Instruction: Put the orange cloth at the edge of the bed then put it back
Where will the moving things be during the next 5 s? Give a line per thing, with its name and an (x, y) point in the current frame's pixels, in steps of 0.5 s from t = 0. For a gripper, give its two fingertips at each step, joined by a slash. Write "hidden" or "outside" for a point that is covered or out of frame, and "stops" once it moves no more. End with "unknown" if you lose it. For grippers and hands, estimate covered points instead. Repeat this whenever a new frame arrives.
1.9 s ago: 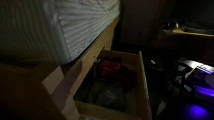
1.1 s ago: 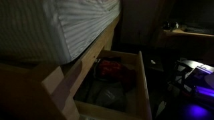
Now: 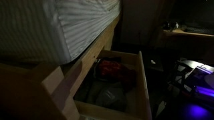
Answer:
black robot gripper: outside (188, 24)/(182, 22) (180, 32)/(175, 29) (169, 35)/(166, 31) (163, 40)/(160, 36) (161, 41)/(159, 37) (152, 48)/(151, 44) (150, 49)/(149, 45) (151, 65)/(150, 59) (147, 66)/(146, 61) (128, 64)/(129, 59)

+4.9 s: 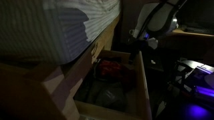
orange cloth: (117, 73) (117, 73) (117, 73) (117, 73) (117, 73) (117, 73) (116, 73) (116, 73) (109, 62) (100, 48) (92, 37)
black robot gripper: (130, 64)/(131, 59) (117, 66)/(119, 61) (118, 68)/(119, 63) (118, 70)/(119, 65) (118, 69)/(119, 67) (117, 68)/(118, 67) (114, 63)/(115, 62) (110, 57)/(111, 56) outside outside outside

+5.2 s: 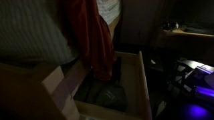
orange cloth: (90, 34) (51, 45) (43, 47) (42, 53) (41, 59) stops

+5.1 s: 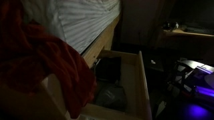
orange cloth: (41, 60) (41, 60) (41, 60) (41, 60) (41, 60) (41, 61) (43, 63) (43, 65) (43, 66) (43, 66) (38, 62)
black robot gripper: outside outside outside outside outside (2, 15)/(33, 27) (7, 34)/(39, 32) (16, 42)/(41, 37) (23, 47)/(40, 41) (31, 47)/(36, 44) outside

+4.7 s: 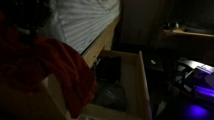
orange cloth: (43, 65) (36, 58) (47, 33) (114, 23) (102, 23) (58, 38) (109, 43) (152, 57) (120, 52) (112, 54) (112, 55)
black robot gripper: (27, 45)/(30, 43) outside outside outside outside outside outside outside (129, 10)/(131, 9) (116, 16)/(118, 15) (117, 19)/(119, 18)

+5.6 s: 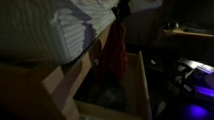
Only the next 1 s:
orange cloth: (112, 56) (117, 62) (115, 74)
black robot gripper: (118, 23)/(120, 22) (125, 22)/(121, 18) (124, 21)/(120, 17)

